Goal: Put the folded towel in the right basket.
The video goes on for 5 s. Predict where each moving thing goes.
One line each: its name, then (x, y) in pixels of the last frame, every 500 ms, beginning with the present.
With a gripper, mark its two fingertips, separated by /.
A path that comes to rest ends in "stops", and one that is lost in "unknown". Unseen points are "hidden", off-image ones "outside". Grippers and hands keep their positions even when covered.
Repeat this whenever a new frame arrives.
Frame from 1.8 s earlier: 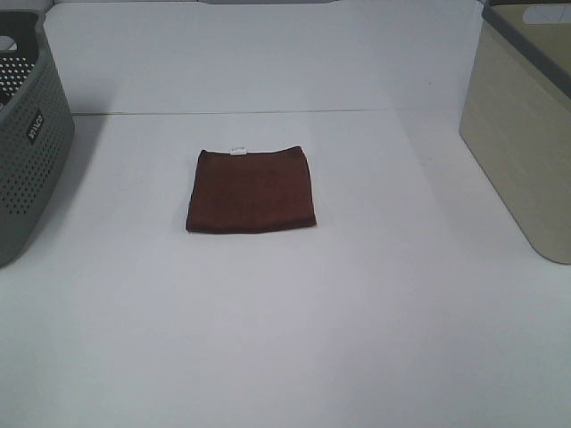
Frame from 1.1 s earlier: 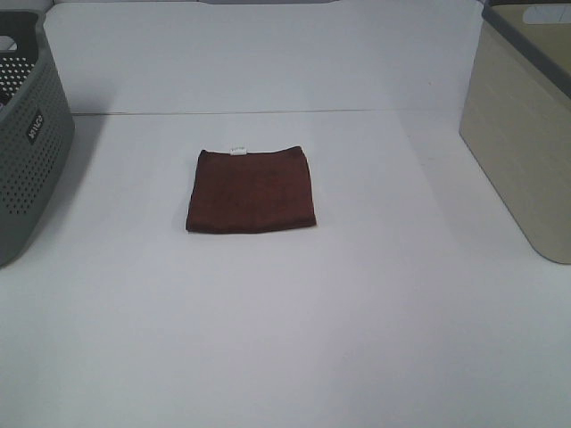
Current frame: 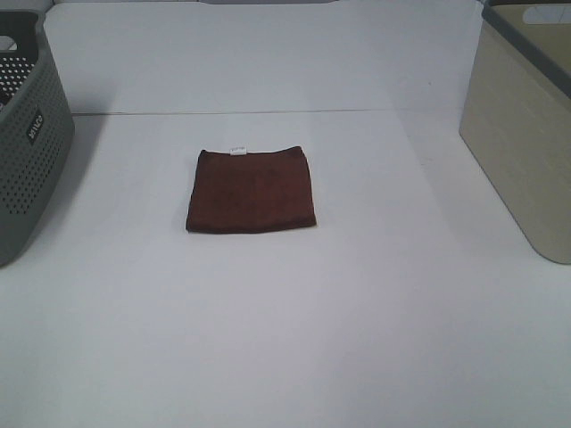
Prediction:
black robot gripper: outside outside outside outside outside outside (537, 152)/(569, 159) (436, 150)/(479, 155) (348, 150)/(389, 158) (308, 160)/(347, 177) (286, 176)/(325, 193)

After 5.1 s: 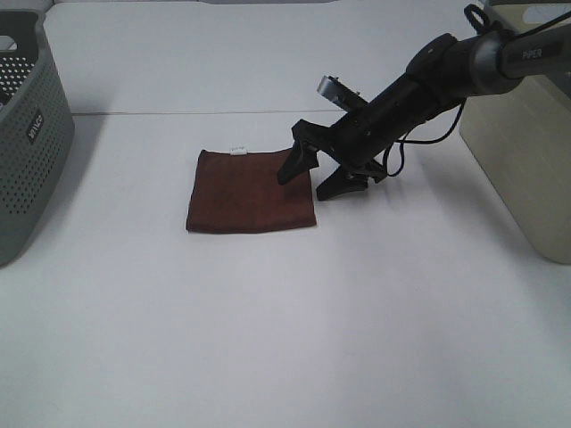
folded brown towel: (252, 192) (232, 192) (259, 182) (333, 147) (422, 100) (511, 53) (551, 50) hidden hidden hidden hidden
black robot gripper: (281, 180)/(319, 196) (274, 187)/(286, 193) (290, 153)/(294, 157) outside outside outside outside outside outside outside outside

